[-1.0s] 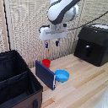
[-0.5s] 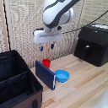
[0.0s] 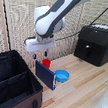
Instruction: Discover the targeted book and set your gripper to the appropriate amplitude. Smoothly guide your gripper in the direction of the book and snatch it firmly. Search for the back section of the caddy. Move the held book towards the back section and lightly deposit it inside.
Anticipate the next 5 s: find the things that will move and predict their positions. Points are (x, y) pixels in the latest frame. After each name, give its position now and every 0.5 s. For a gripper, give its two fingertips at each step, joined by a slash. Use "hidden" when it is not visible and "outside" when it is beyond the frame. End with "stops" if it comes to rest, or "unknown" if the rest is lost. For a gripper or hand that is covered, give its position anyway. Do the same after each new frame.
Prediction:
dark blue book: (45, 75) (45, 75) (45, 75) (46, 75) (46, 75) (48, 67) (50, 58) (49, 50) (46, 43) (44, 38) (42, 33)
gripper: (46, 56)/(36, 58) (46, 63)/(37, 65) (48, 69)/(39, 72) (47, 69)/(39, 72) (45, 70)/(42, 71) (47, 60)/(45, 61) (50, 51)/(47, 51) (51, 43)/(49, 43) (49, 37)/(46, 37) (48, 32)/(45, 32) (47, 28)/(45, 28)

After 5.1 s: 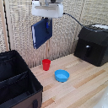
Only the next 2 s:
dark blue book: (42, 32) (37, 27) (30, 26) (20, 32) (8, 43)
gripper: (47, 28)/(45, 27) (43, 22)/(41, 22) (37, 20)/(35, 20) (27, 26)/(25, 25) (14, 36)/(12, 34)

